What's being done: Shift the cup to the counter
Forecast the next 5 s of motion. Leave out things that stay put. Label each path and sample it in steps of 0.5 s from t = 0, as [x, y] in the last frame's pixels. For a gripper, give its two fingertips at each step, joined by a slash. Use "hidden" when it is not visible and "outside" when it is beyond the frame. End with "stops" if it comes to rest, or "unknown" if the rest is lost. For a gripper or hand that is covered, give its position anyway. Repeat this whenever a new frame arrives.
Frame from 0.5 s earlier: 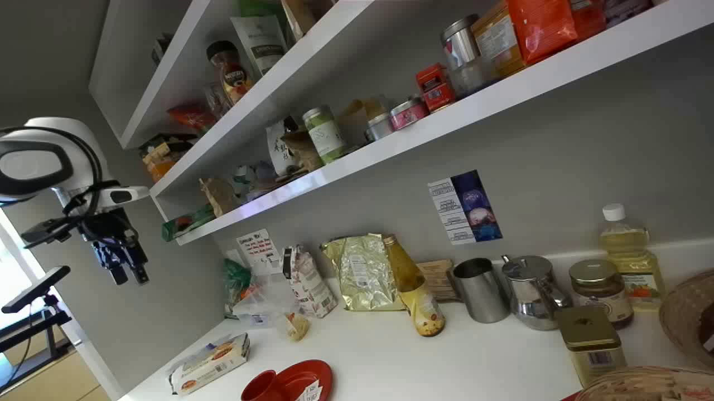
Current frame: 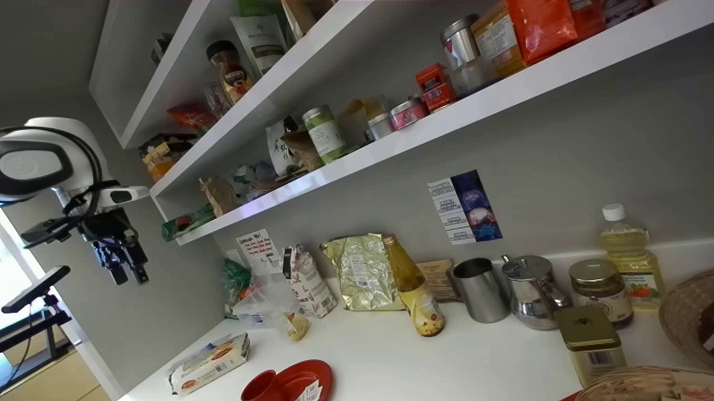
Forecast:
gripper: [145, 285]/[126, 284] [163, 288]/[146, 286] [203, 306]/[193, 301] [217, 347]/[213, 338] [222, 380]/[223, 365] [239, 391]/[245, 370] [243, 398]/[254, 372] outside/[254, 379] outside/[251, 390] outside/[252, 396] outside/[256, 400]

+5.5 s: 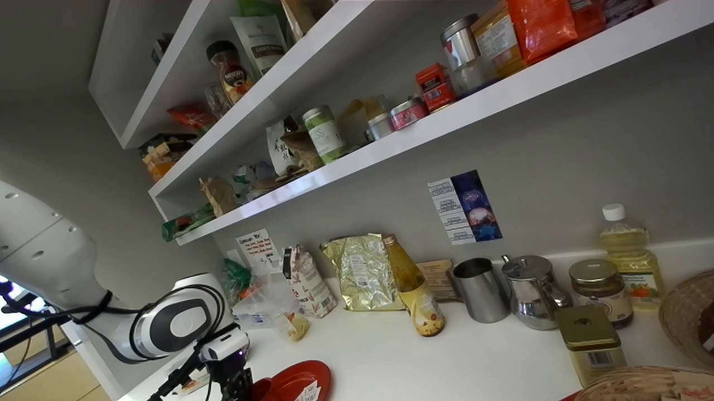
red cup: [262, 399] [257, 399] [268, 386] [286, 376] [307, 383] [325, 389] hidden hidden hidden hidden hidden
gripper: outside outside outside [280, 387]/[281, 386] [304, 394]/[304, 392] outside outside outside outside outside outside

